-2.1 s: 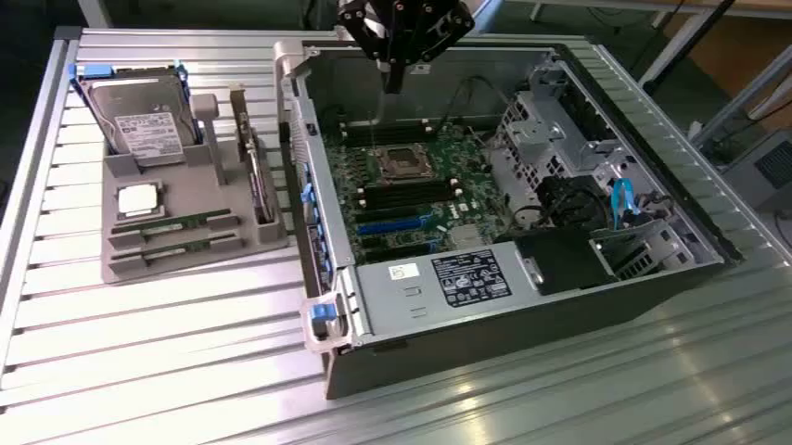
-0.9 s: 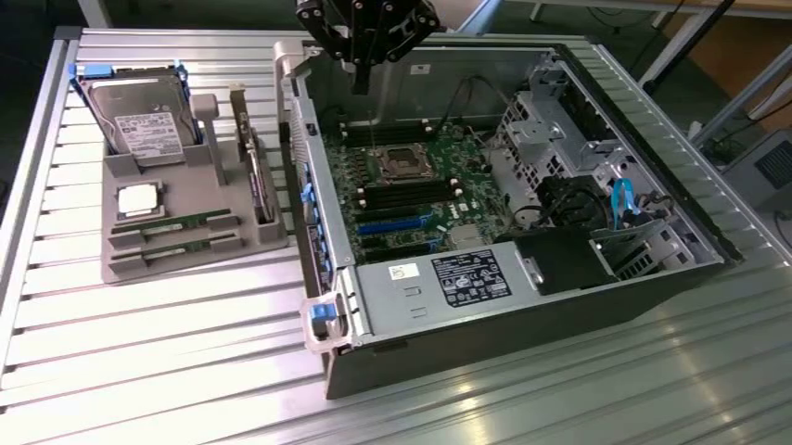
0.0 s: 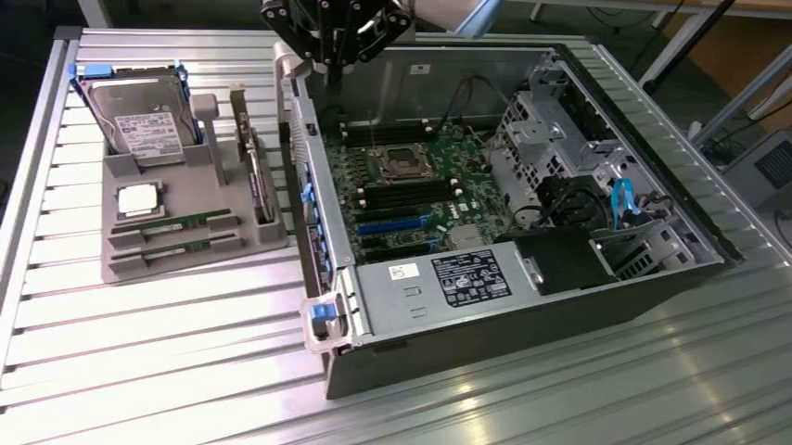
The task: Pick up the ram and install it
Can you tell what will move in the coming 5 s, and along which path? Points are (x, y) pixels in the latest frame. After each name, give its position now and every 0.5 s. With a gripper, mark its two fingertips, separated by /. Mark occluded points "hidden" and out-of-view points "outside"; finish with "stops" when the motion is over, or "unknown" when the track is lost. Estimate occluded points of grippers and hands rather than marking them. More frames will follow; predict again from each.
black two-finger gripper: (330, 91)/(339, 91) (318, 86)/(327, 86) (305, 89)/(314, 89) (291, 95)/(300, 95) (273, 96)/(282, 96) (253, 97)/(262, 97) (233, 98)/(242, 97) (212, 99)/(221, 98) (191, 100)/(200, 99) (176, 103)/(186, 102) (170, 110)/(181, 109)

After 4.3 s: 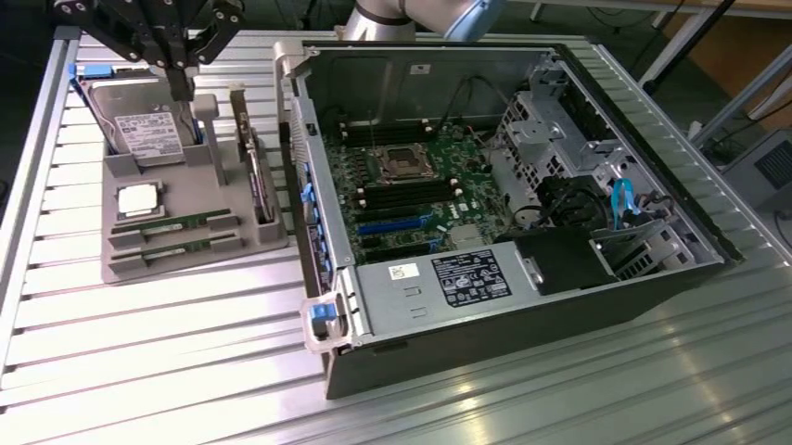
black two-finger gripper: (178, 100)/(188, 99) (173, 107)/(183, 106) (167, 114)/(177, 113) (161, 121)/(172, 120) (156, 128)/(167, 127) stops

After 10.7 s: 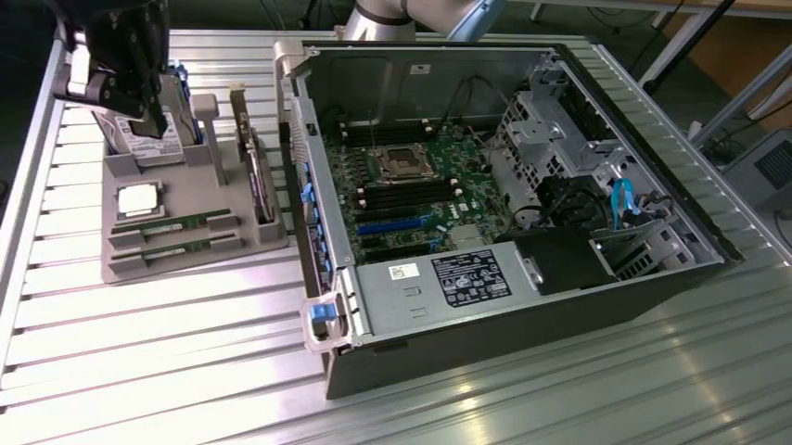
black two-finger gripper: (148, 136)/(155, 129) (148, 136)/(153, 129) (148, 137)/(152, 129) (147, 137)/(151, 129) (145, 146)/(153, 122) (148, 153)/(156, 123) (150, 157)/(157, 127) (153, 160)/(160, 131) (155, 162)/(161, 134) stops

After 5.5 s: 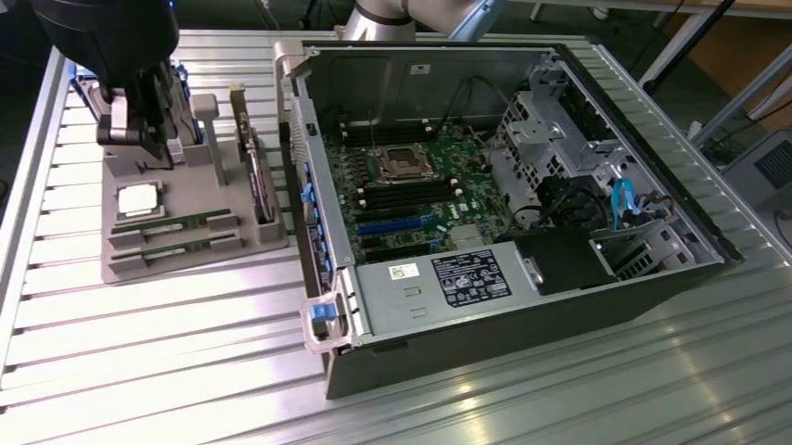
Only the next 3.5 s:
black two-finger gripper: (157, 168)/(163, 138) (158, 171)/(165, 141) (160, 172)/(166, 143) (162, 179)/(168, 149) (163, 188)/(170, 158) (165, 194)/(171, 164) (166, 199)/(173, 169) (168, 204)/(174, 174)

